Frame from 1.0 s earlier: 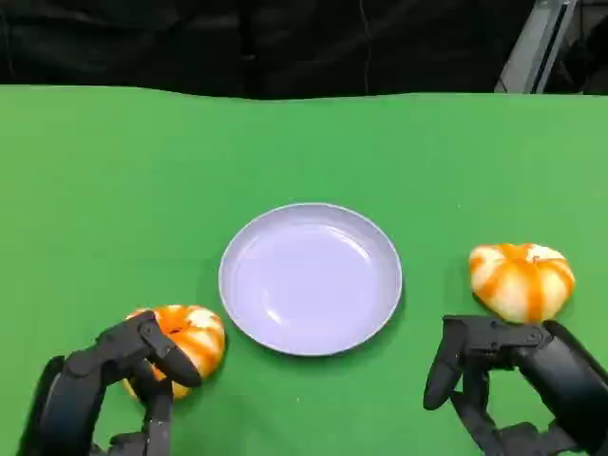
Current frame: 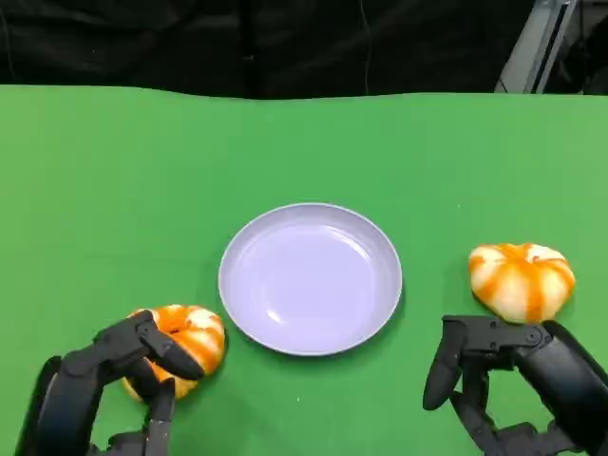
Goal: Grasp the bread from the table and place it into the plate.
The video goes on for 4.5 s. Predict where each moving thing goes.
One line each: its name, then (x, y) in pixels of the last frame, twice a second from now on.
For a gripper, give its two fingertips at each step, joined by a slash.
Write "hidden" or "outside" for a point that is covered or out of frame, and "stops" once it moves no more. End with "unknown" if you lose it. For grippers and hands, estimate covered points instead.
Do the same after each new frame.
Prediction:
orange-striped round bread: (174, 351) (174, 351) (174, 351) (169, 340) (166, 311) (169, 297) (245, 244) (304, 245) (299, 271) (295, 296)
left gripper: (170, 380)/(200, 376) (176, 393)/(197, 343) (182, 405)/(193, 311) (176, 388)/(181, 309) (179, 348)/(175, 290) (182, 339)/(176, 278) (253, 290)/(255, 225) (302, 290)/(319, 219) (295, 306)/(306, 215) (287, 322)/(293, 211)
right gripper: (452, 394)/(428, 407) (447, 394)/(423, 407) (442, 394)/(417, 407) (442, 393)/(417, 407) (443, 394)/(418, 407) (444, 392)/(418, 406) (443, 394)/(418, 408) stops

